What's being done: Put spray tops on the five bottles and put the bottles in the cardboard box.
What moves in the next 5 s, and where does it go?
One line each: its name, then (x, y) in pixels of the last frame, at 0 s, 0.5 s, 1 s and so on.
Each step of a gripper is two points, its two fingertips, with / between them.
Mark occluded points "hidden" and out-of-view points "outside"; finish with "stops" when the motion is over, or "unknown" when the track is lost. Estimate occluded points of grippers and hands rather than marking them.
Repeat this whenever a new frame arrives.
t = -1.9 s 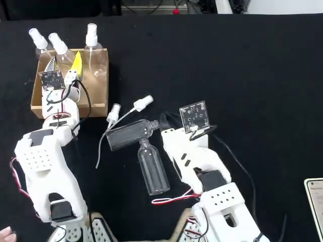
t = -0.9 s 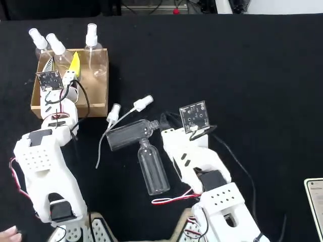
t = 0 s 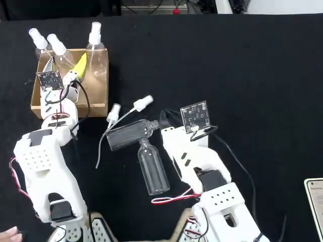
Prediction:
clear plastic bottle: (153, 168) (153, 168) (153, 168) (153, 168) (153, 168) (153, 168) (153, 168) (153, 168) (153, 168) (152, 169) (147, 172)
left gripper: (52, 56)/(86, 52) (52, 56)/(83, 52) (51, 57)/(82, 52) (49, 59)/(79, 54) (37, 61)/(70, 55) (34, 80)/(66, 73) (61, 121)/(91, 117) (88, 155)/(115, 153) (111, 158)/(142, 156) (130, 162)/(163, 161) (132, 167)/(162, 169)
right gripper: (163, 111)/(166, 109) (163, 111)/(166, 109) (163, 111)/(166, 109) (163, 111)/(166, 109) (163, 111)/(166, 109) (164, 111)/(167, 109) (166, 111)/(170, 109) (169, 111)/(172, 109) stops

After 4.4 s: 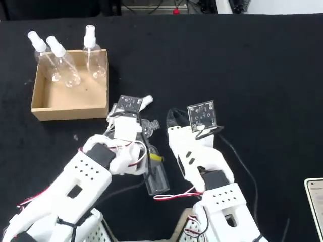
clear plastic bottle: (153, 168) (148, 171) (143, 175) (121, 174) (86, 172) (63, 172) (61, 177) (61, 178) (61, 182) (58, 173) (58, 165)
left gripper: (130, 161)/(164, 159) (132, 166)/(162, 167) (133, 171)/(161, 175) (113, 170)/(138, 177) (78, 166)/(98, 175) (57, 163)/(76, 174) (59, 165)/(78, 177) (62, 164)/(80, 176) (66, 164)/(83, 176) (58, 158)/(78, 168) (53, 152)/(76, 156)
right gripper: (170, 110)/(173, 108) (170, 110)/(173, 108) (170, 110)/(173, 108) (170, 110)/(173, 108) (170, 110)/(173, 108) (170, 110)/(173, 108) (170, 110)/(173, 108) (170, 110)/(173, 108) (170, 110)/(173, 108) (165, 115)/(168, 113) (141, 121)/(145, 118)

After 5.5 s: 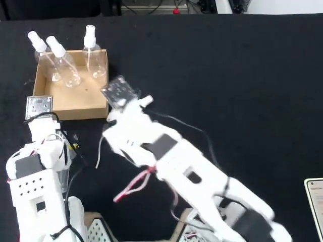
white spray top with tube: (135, 109) (135, 109) (135, 109) (135, 109) (135, 109) (137, 108) (156, 104) (206, 87) hidden hidden hidden
right gripper: (107, 126)/(113, 121) (117, 136)/(125, 130) (141, 127)/(153, 125) (141, 109)/(157, 115) (136, 103)/(148, 111) (141, 99)/(148, 106) (160, 89)/(168, 94) (205, 81)/(214, 82) (208, 103)/(217, 101) (208, 107)/(217, 105) (208, 110)/(217, 108)

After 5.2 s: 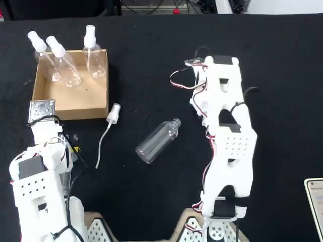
clear plastic bottle: (62, 166) (82, 153) (102, 140) (121, 131) (121, 132) (120, 133) (120, 133) (120, 133) stops
white spray top with tube: hidden hidden hidden (212, 74) (179, 63) (150, 55) (143, 67) (139, 82) (135, 103) (132, 124) (131, 118)
left gripper: (56, 150)/(80, 149) (78, 136)/(103, 141) (101, 123)/(126, 132) (122, 113)/(147, 127) (119, 114)/(145, 126) (117, 114)/(144, 126) (117, 114)/(144, 126) (117, 115)/(144, 126) (117, 117)/(143, 129) (118, 118)/(143, 131) (118, 117)/(144, 129)
right gripper: (208, 111)/(217, 109) (211, 94)/(221, 92) (213, 76)/(225, 75) (206, 60)/(219, 59) (172, 48)/(186, 51) (142, 40)/(156, 45) (136, 53)/(149, 57) (131, 71)/(145, 74) (130, 99)/(143, 98) (128, 126)/(140, 121) (132, 114)/(149, 101)

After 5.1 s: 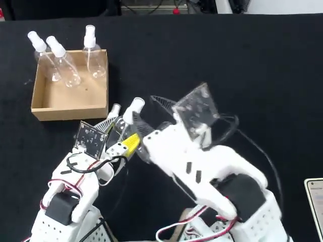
clear plastic bottle: (119, 135) (119, 135) (118, 136) (99, 122) (62, 102) (43, 79) (40, 76) (41, 81) (41, 86) (41, 89) (41, 90)
white spray top with tube: (131, 117) (130, 118) (128, 122) (104, 105) (58, 83) (35, 55) (32, 53) (34, 61) (35, 68) (36, 72) (36, 73)
left gripper: (118, 117)/(144, 128) (118, 117)/(144, 128) (117, 118)/(143, 130) (93, 106)/(123, 109) (47, 85)/(78, 81) (26, 63)/(57, 55) (25, 60)/(51, 51) (26, 68)/(51, 59) (27, 75)/(51, 66) (28, 79)/(50, 70) (27, 80)/(50, 72)
right gripper: (133, 111)/(151, 97) (140, 92)/(145, 90) (131, 105)/(135, 101) (177, 89)/(182, 87) (171, 107)/(174, 105) (168, 114)/(171, 112) stops

